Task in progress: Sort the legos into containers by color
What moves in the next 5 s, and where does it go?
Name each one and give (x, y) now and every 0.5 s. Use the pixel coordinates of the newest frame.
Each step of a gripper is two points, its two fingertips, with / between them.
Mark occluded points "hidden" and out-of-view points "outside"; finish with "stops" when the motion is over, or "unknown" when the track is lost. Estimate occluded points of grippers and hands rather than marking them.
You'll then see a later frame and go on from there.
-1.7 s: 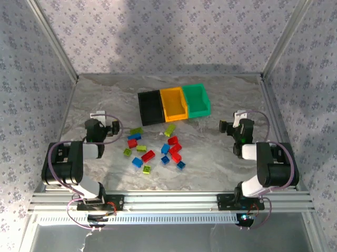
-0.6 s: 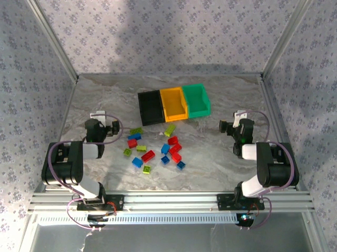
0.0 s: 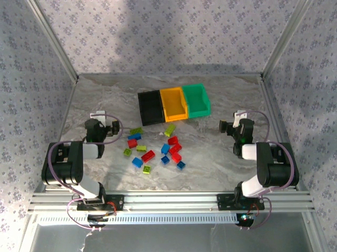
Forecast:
black bin: (151, 108) (151, 108) (151, 108) (149, 107) (145, 106) stops
orange bin: (174, 104) (174, 104) (174, 104) (172, 104) (168, 105) stops
green bin: (196, 101) (196, 101) (196, 101) (195, 101) (191, 103) (189, 104) stops
robot's left gripper: (97, 122)/(115, 121) (96, 115)/(115, 114) (112, 110)/(129, 110) (130, 111)/(146, 113) (116, 111)/(133, 111) (117, 116)/(135, 115) (121, 129)/(137, 126) (115, 127)/(132, 123) (111, 128)/(128, 124) (105, 130)/(121, 124) (103, 131)/(120, 124)
robot's right gripper: (224, 121)/(241, 121) (223, 112)/(242, 112) (224, 114)/(241, 118) (218, 115)/(236, 118) (216, 115)/(234, 118) (195, 125)/(212, 124) (172, 157)/(183, 152) (173, 162)/(181, 156) (175, 160)/(180, 156) (150, 124)/(155, 121) (139, 108)/(149, 105)

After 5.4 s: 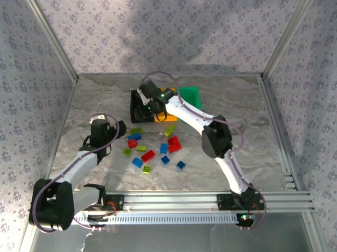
robot's left gripper: (104, 131)/(121, 124) (109, 132)/(125, 126) (142, 128)/(157, 129) (163, 128)/(175, 133) (166, 129)/(175, 134) (167, 131)/(173, 134) (167, 124)/(173, 127) (168, 114)/(176, 118) (165, 123)/(176, 129) (168, 129)/(172, 132) (169, 108)/(174, 110)
robot's right gripper: (139, 116)/(149, 112) (168, 129)/(178, 125) (189, 128)/(199, 126) (198, 126)/(208, 126) (198, 127)/(209, 127) (197, 127)/(208, 127) stops

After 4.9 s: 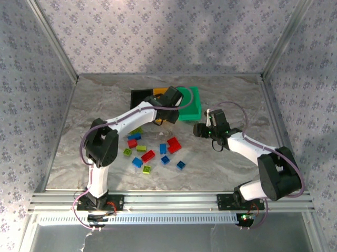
square teal-blue brick: (181, 165) (181, 165) (181, 165) (181, 165) hidden hidden hidden hidden hidden (190, 102) (190, 102)
robot's left gripper: (169, 115)/(174, 117) (163, 99)/(174, 104) (151, 119)/(162, 124) (140, 124)/(151, 127) (136, 121)/(148, 125) (130, 120)/(142, 123) (131, 123)/(143, 125) (129, 122)/(141, 124) (120, 124)/(132, 124) stops
robot's right gripper: (196, 129)/(206, 129) (196, 129)/(207, 129) (190, 133)/(201, 133) (179, 164)/(189, 159) (177, 169)/(186, 164) (177, 166)/(183, 163) (179, 138)/(184, 136) (185, 104)/(192, 103) (175, 113)/(187, 110) (172, 145)/(184, 140) (166, 144)/(177, 139)

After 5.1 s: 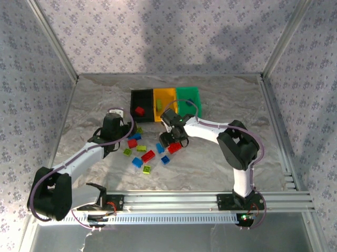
robot's right gripper: (165, 143)/(176, 139) (169, 144)/(177, 140) (166, 137)/(173, 134) (139, 107)/(148, 104) (143, 118)/(153, 113) (165, 143)/(176, 138) (170, 151)/(182, 146) (167, 152)/(179, 147) (166, 149)/(176, 145) (148, 126)/(159, 121) (141, 109)/(153, 105)

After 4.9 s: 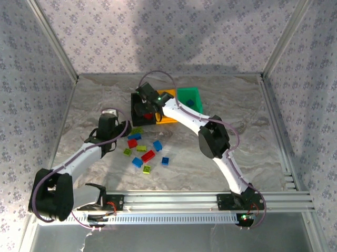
robot's left gripper: (116, 126)/(127, 124) (117, 125)/(128, 123) (124, 127)/(135, 125) (136, 127)/(148, 128) (137, 141)/(149, 142) (136, 147)/(147, 147) (137, 147)/(147, 148) (140, 145)/(148, 146) (160, 112)/(167, 114) (159, 101)/(174, 106) (156, 123)/(172, 130)
robot's right gripper: (140, 110)/(152, 105) (145, 124)/(158, 116) (175, 130)/(190, 126) (189, 132)/(205, 130) (197, 133)/(213, 132) (196, 134)/(211, 133) stops

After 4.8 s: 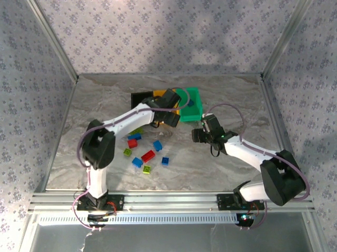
rectangular blue brick: (157, 145) hidden hidden hidden hidden hidden hidden (184, 101) stops
robot's left gripper: (157, 113)/(173, 120) (154, 135)/(169, 142) (153, 143)/(166, 149) (156, 145)/(163, 149) (165, 135)/(173, 138) (181, 108)/(189, 112) (179, 98)/(192, 103) (175, 102)/(188, 107) (151, 119)/(165, 123) (130, 130)/(146, 132) (125, 137)/(141, 136)

